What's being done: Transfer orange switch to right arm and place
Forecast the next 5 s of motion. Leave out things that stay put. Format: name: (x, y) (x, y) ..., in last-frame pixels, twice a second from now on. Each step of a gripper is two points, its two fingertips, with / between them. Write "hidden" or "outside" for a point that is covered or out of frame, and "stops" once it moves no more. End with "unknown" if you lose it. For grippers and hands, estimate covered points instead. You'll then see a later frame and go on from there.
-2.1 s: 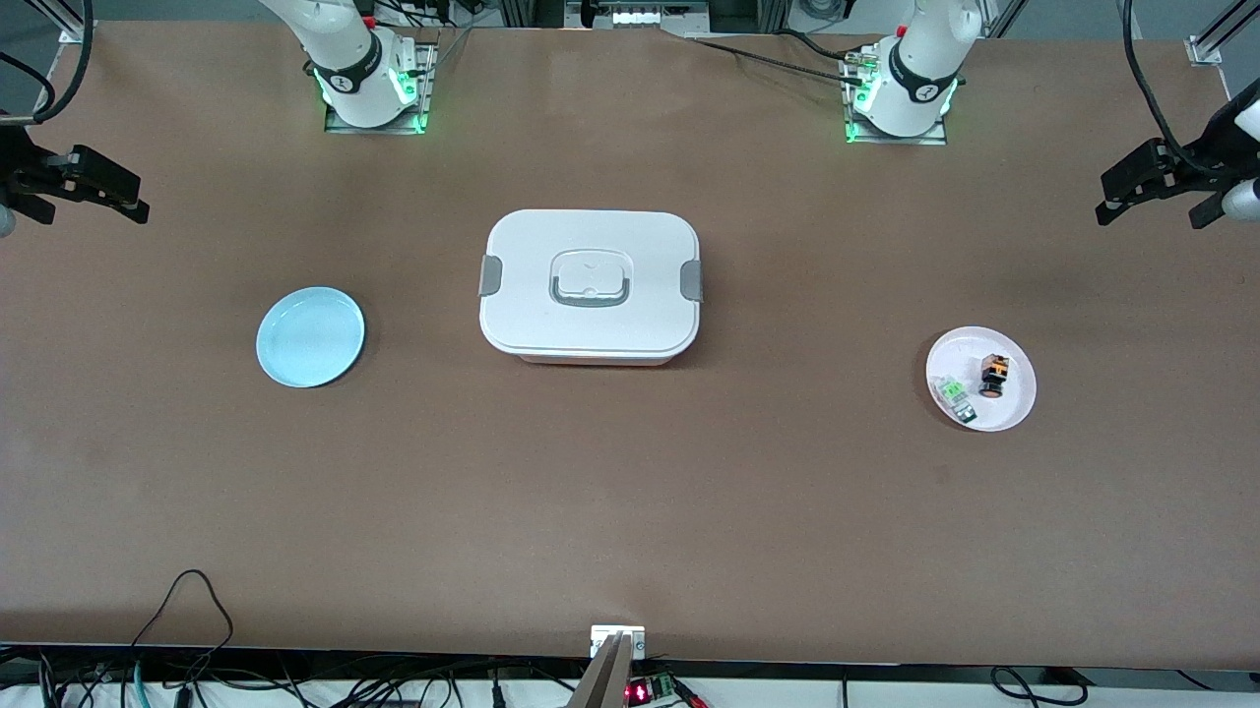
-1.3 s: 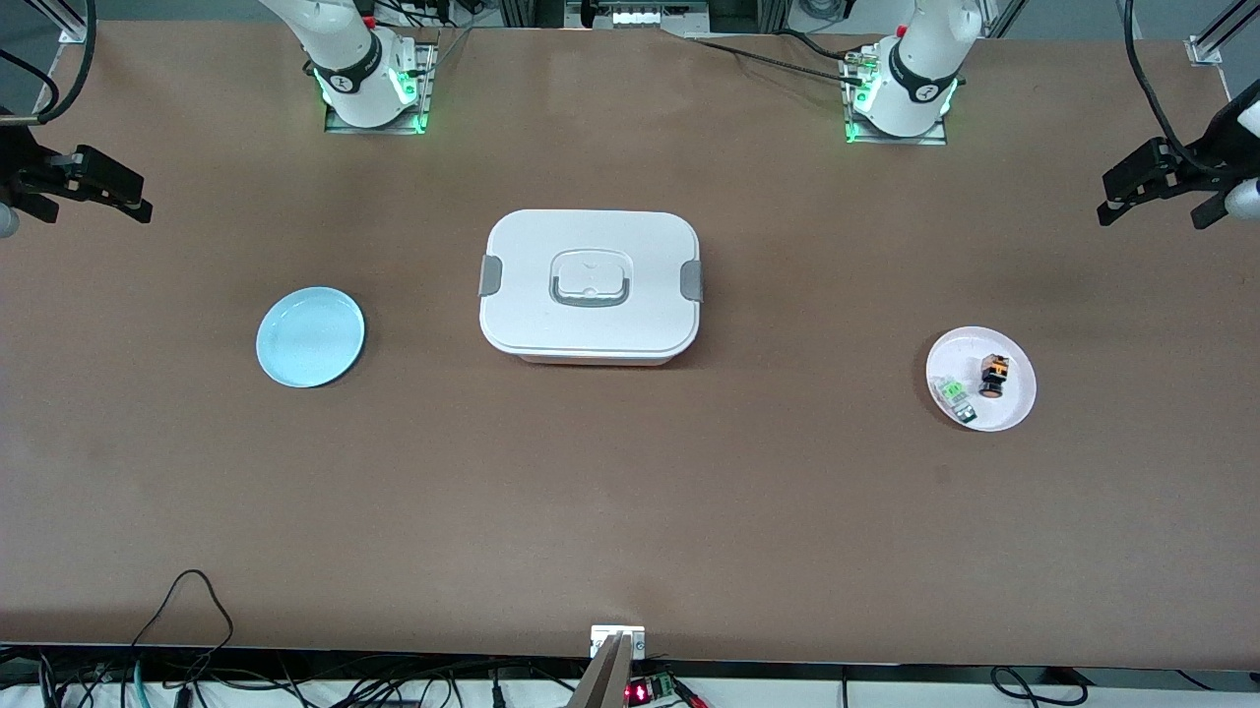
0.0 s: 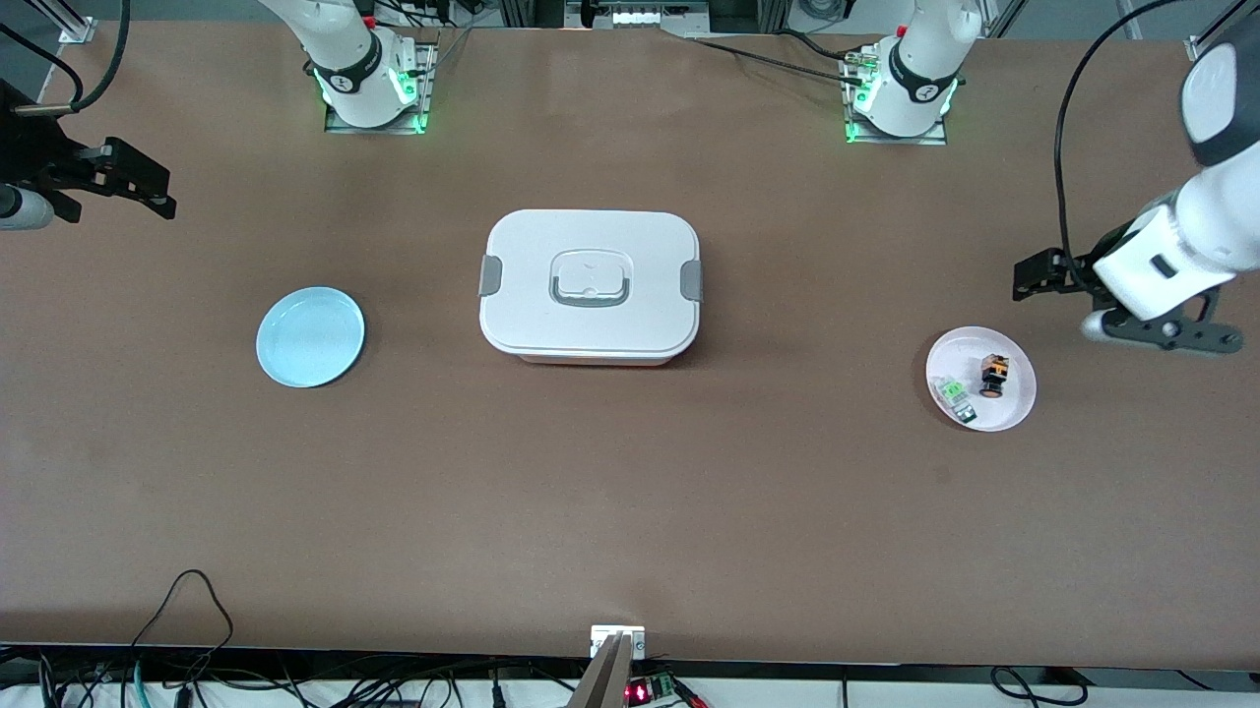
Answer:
orange and black switch: (994, 376) (994, 376) (994, 376) (994, 376) (994, 376) (994, 376) (994, 376) (994, 376) (994, 377) (961, 373) (843, 350)
robot's left gripper: (1018, 292)/(1092, 303) (1009, 339)/(1061, 378) (997, 351)/(1016, 404) (1004, 364)/(1000, 415) (1007, 366)/(1001, 415) (1006, 363)/(1001, 411) (998, 349)/(995, 398) (997, 352)/(995, 400) (990, 361)/(990, 397) (982, 362)/(987, 399) (860, 351)/(868, 393)
robot's right gripper: (82, 214)/(168, 211) (77, 214)/(163, 212) (76, 214)/(162, 212) (76, 214)/(162, 212) (76, 214)/(163, 212) (76, 214)/(163, 212) (79, 215)/(165, 213) (144, 227)/(218, 222) (182, 237)/(250, 229) (208, 247)/(271, 237) (247, 253)/(303, 241)

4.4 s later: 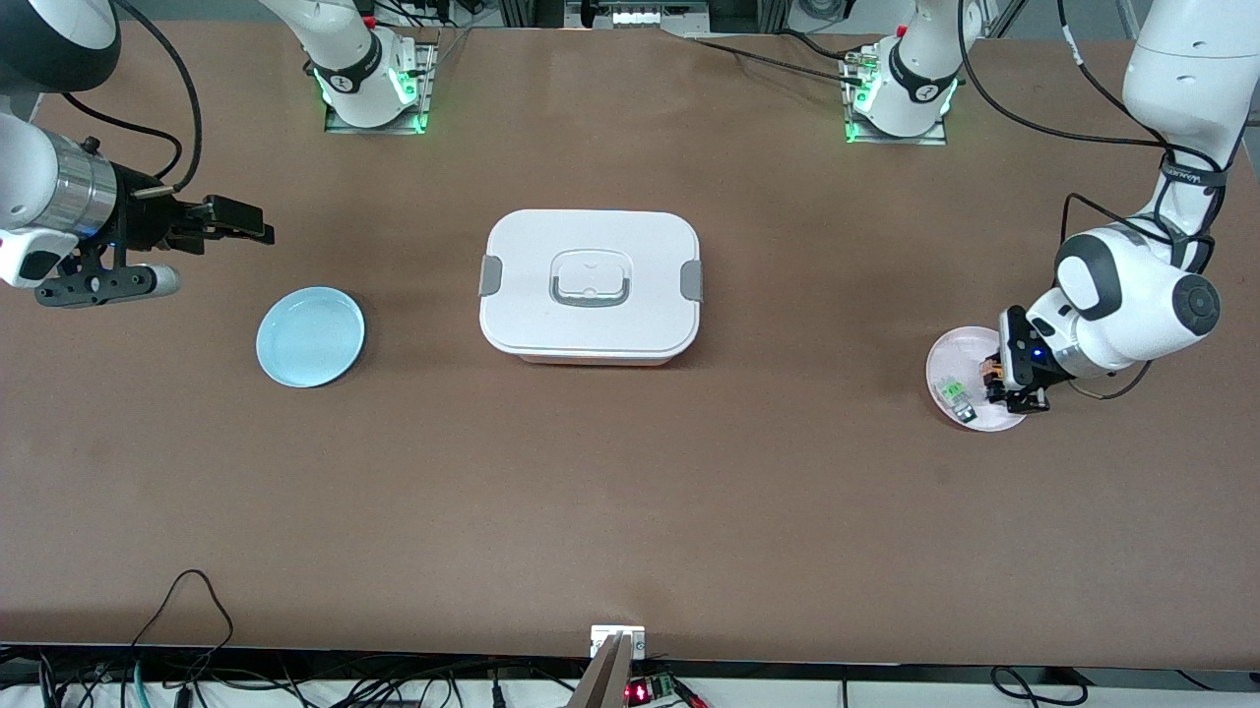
orange and black switch: (994, 380) (876, 356) (758, 333) (649, 299) (588, 251) (557, 230) stops
robot's left gripper: (990, 365)/(994, 401) (905, 354)/(911, 395) (751, 332)/(762, 379) (632, 271)/(642, 325) (573, 214)/(578, 273) (542, 193)/(548, 255) stops
robot's right gripper: (204, 246)/(268, 236) (233, 251)/(291, 239) (287, 254)/(333, 240) (344, 253)/(374, 243) (390, 250)/(404, 242) (462, 235)/(469, 234) (509, 217)/(514, 214) (539, 209)/(548, 207) (554, 201)/(562, 198) stops

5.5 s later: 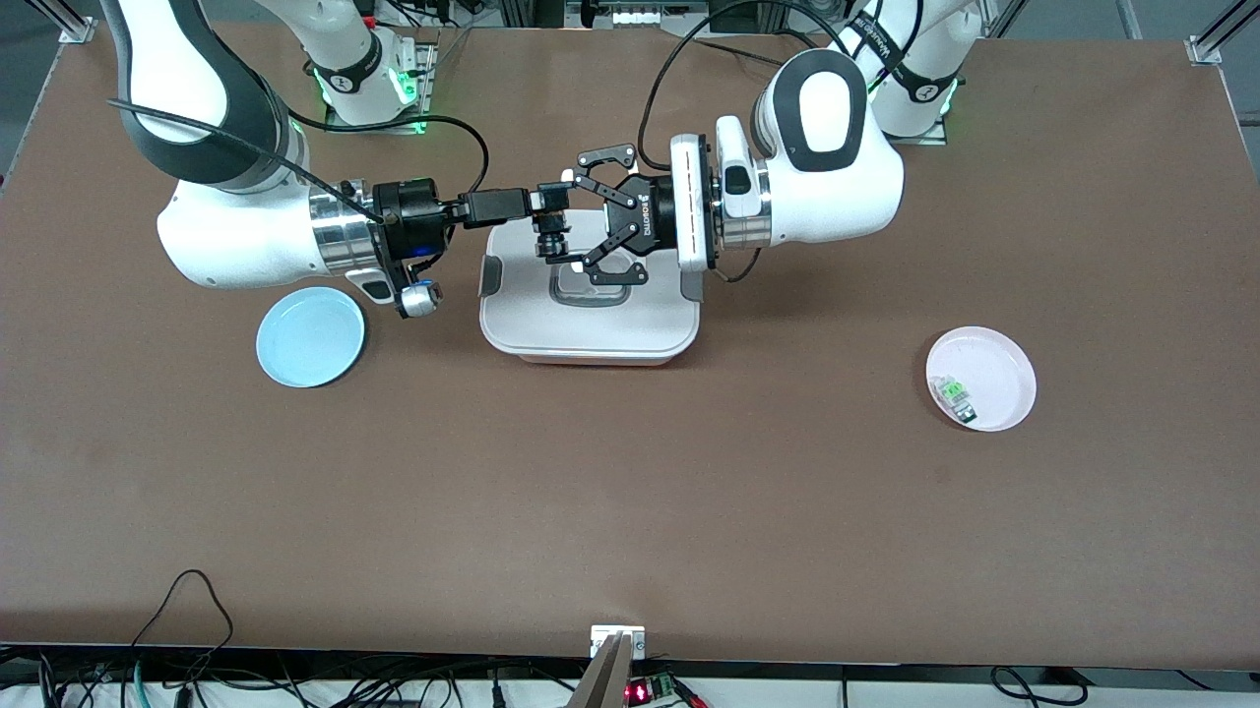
orange and black switch: (549, 224) (538, 233) (527, 241) (476, 282) (409, 309) (341, 325) (318, 334) stops
robot's left gripper: (539, 192)/(546, 257) (546, 177)/(557, 263) (637, 242)/(660, 331) (886, 356)/(924, 438) (1071, 351)/(1118, 415) (1083, 329)/(1147, 369) (1079, 289)/(1159, 306) (1063, 253)/(1148, 254) (1073, 259)/(1157, 258) (1081, 258)/(1166, 259) (1090, 258)/(1175, 259)
robot's right gripper: (561, 199)/(565, 197) (562, 200)/(565, 198) (544, 214)/(551, 210) (476, 266)/(491, 262) (403, 300)/(419, 288) (321, 318)/(333, 301) (297, 338)/(305, 321) (303, 342)/(310, 326) (290, 362)/(309, 317) (254, 364)/(289, 320) (213, 319)/(268, 296)

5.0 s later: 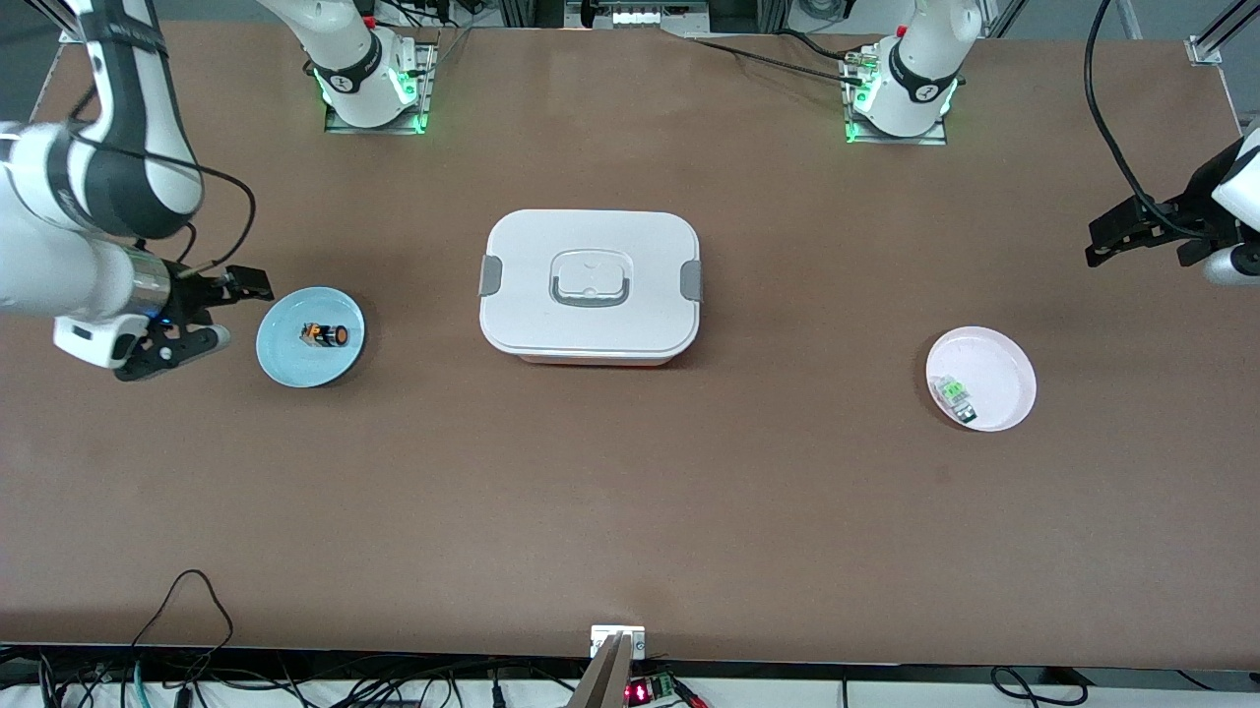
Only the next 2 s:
robot's right gripper: (214, 321)/(269, 297) (131, 264)/(201, 250) (85, 219)/(164, 212) (67, 225)/(154, 225) (77, 228)/(158, 226)

